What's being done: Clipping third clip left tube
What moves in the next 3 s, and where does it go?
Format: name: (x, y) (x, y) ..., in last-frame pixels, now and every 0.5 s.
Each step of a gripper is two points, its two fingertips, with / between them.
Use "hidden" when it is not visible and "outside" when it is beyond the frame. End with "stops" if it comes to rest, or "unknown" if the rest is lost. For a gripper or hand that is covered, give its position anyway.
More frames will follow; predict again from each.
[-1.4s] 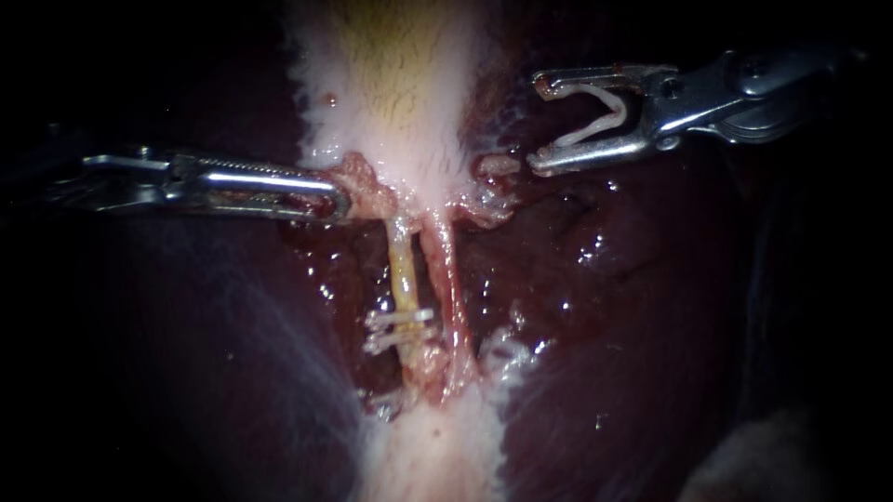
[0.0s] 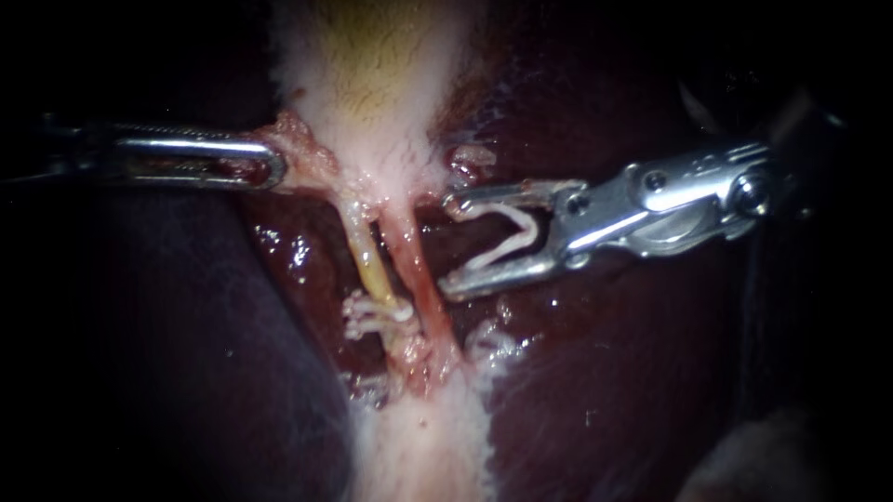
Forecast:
white surgical clip: (498, 240) (448, 250) (402, 252) (371, 245) (358, 244) (352, 238) (349, 234)
right gripper: (445, 202)/(441, 289) (400, 217)/(386, 301) (361, 220)/(342, 300) (330, 213)/(318, 288) (306, 214)/(299, 291) (299, 220)/(293, 271) (296, 223)/(290, 255)

